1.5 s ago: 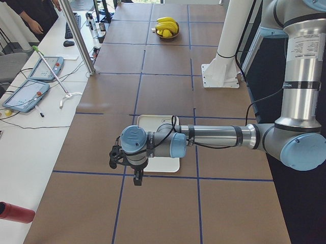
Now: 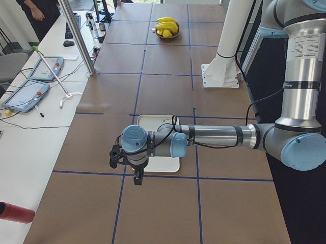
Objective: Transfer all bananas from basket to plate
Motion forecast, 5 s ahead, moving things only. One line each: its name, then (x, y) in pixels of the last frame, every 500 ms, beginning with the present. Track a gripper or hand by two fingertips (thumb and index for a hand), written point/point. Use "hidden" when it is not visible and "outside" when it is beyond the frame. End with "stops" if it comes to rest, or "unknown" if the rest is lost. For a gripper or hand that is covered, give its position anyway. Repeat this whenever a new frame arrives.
yellow banana: (167, 21) (167, 21) (167, 21) (167, 21) (166, 20) (166, 19) (163, 7) (154, 3) (150, 8) (155, 22) (159, 36)
hand on the left: (44, 17)/(42, 20) (32, 20)/(29, 23) (19, 24)/(17, 26) (19, 37)/(17, 40) (32, 46)/(31, 49) (42, 32)/(45, 35) (51, 21)/(53, 24) (58, 19)/(61, 21) stops
hand on the right: (57, 5)/(59, 7) outside outside outside outside (50, 16)/(54, 16) (58, 11)/(62, 13) (59, 15)/(64, 15) (59, 17)/(64, 17) stops
robot's left gripper: (140, 180)/(143, 161) (140, 179)/(142, 160) (140, 179)/(142, 160) (140, 179)/(142, 160) (140, 179)/(142, 159) (140, 178)/(142, 159) (139, 178)/(142, 159) (136, 169)/(138, 150) (127, 130)/(128, 114) (131, 91)/(131, 77) (143, 61)/(141, 47)
robot's right gripper: (164, 0)/outside (165, 12)/(165, 9) (169, 18)/(169, 15) (171, 21)/(170, 18) (172, 22)/(171, 18) (171, 21)/(171, 19) (168, 9)/(168, 8) outside (151, 10)/(151, 9) (153, 22)/(153, 22) (161, 36)/(161, 35)

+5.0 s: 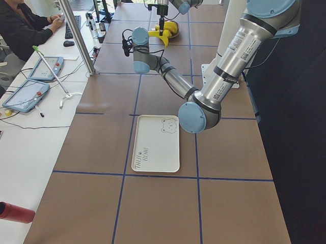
yellow banana: (159, 36) (161, 38) (162, 41) (161, 43) (161, 45) (160, 48) (151, 67) (140, 93) (147, 125) (152, 148) (154, 152)
robot's left gripper: (144, 60)/(141, 46) (151, 52)/(149, 38) (154, 48)/(153, 34) (157, 47)/(156, 35) (157, 45)/(157, 40) (155, 47)/(155, 42) (141, 70)/(140, 65) (133, 103)/(133, 98) (141, 137)/(140, 132) (146, 149)/(145, 144) (148, 151)/(147, 142)
robot's right gripper: (161, 36)/(161, 36) (165, 41)/(165, 41) (168, 44)/(167, 43) (168, 43)/(167, 43) (168, 43)/(167, 43) (169, 39)/(168, 40) (171, 33)/(169, 34) (171, 32)/(170, 32) (166, 32)/(166, 32) stops

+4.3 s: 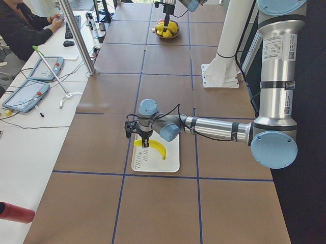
yellow banana: (152, 146) (154, 151) stops
robot's left gripper: (144, 147)/(144, 142) (148, 151)/(147, 144) (147, 143)/(146, 130) (143, 121)/(142, 107) (142, 115)/(141, 101) (143, 113)/(142, 100) stops
robot's right gripper: (165, 33)/(165, 32) (165, 33)/(165, 32) (164, 31)/(165, 29) (169, 25)/(168, 20) (169, 24)/(168, 19) (170, 22)/(168, 17) (170, 23)/(169, 18) (170, 24)/(170, 20) (170, 24)/(170, 21) stops

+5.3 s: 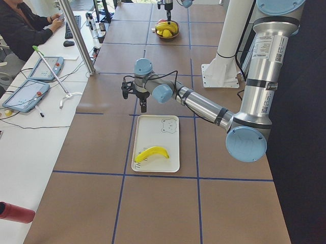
yellow banana: (169, 24) (169, 20) (166, 22) (162, 25) (162, 32) (166, 42) (168, 45) (168, 46) (167, 52) (163, 63) (160, 74)
robot's left gripper: (143, 112)/(142, 99) (143, 112)/(142, 99) (143, 112)/(142, 99) (143, 105)/(142, 92) (149, 80)/(147, 67) (159, 60)/(157, 47) (161, 53)/(160, 40) (163, 51)/(162, 38) (164, 50)/(162, 40) (163, 48)/(162, 44) (155, 61)/(154, 57)
robot's right gripper: (170, 25)/(169, 23) (170, 20)/(169, 18) (170, 11)/(169, 9) (163, 14)/(162, 14) (161, 31)/(161, 31) (166, 41)/(166, 41) (170, 46)/(169, 45) (170, 46)/(169, 46) (171, 46)/(169, 46) (172, 43)/(170, 43) (175, 38)/(171, 38)

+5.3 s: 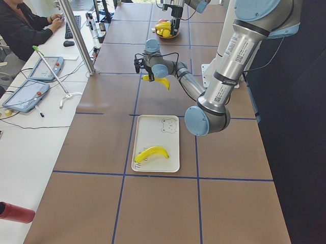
yellow banana: (158, 80) (157, 104) (156, 124) (156, 135) (156, 143) stops
yellow banana: (166, 27) (166, 27) (166, 27) (166, 27) (166, 27) (166, 27) (166, 27) (166, 27) (166, 27) (166, 26) (163, 20)
robot's left gripper: (151, 80)/(151, 77) (147, 111)/(146, 107) (150, 129)/(149, 126) (150, 138)/(150, 135) (148, 138)/(147, 128) (146, 113)/(145, 102) (148, 99)/(146, 88) (149, 96)/(147, 86) (150, 95)/(148, 85) (150, 94)/(148, 84) (150, 91)/(148, 80)
robot's right gripper: (175, 36)/(172, 36) (173, 35)/(170, 34) (172, 35)/(169, 34) (171, 35)/(169, 34) (168, 32)/(167, 31) (166, 23)/(165, 20) (167, 26)/(166, 21) (170, 30)/(169, 24) (170, 30)/(170, 26) (170, 26)/(170, 23) (167, 19)/(167, 17)

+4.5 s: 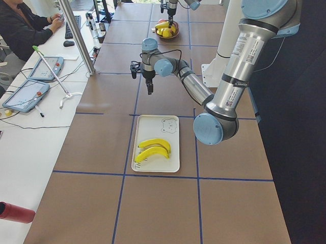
yellow banana: (166, 26) (163, 20) (163, 32) (164, 43) hidden hidden hidden hidden (156, 80) (158, 108) (158, 130)
robot's left gripper: (150, 94)/(148, 84) (150, 91)/(148, 81) (151, 77)/(148, 65) (155, 61)/(153, 48) (159, 54)/(156, 41) (160, 53)/(158, 42) (160, 51)/(159, 46) (154, 55)/(153, 51) (142, 84)/(141, 80) (146, 124)/(145, 119) (150, 135)/(147, 129)
robot's right gripper: (170, 27)/(170, 24) (168, 18)/(167, 17) (164, 33)/(164, 32) (170, 49)/(169, 49) (172, 51)/(171, 51) (172, 51)/(172, 51) (173, 50)/(172, 49) (175, 43)/(173, 43) (175, 38)/(173, 38) (169, 36)/(168, 35) (164, 32)/(164, 30)

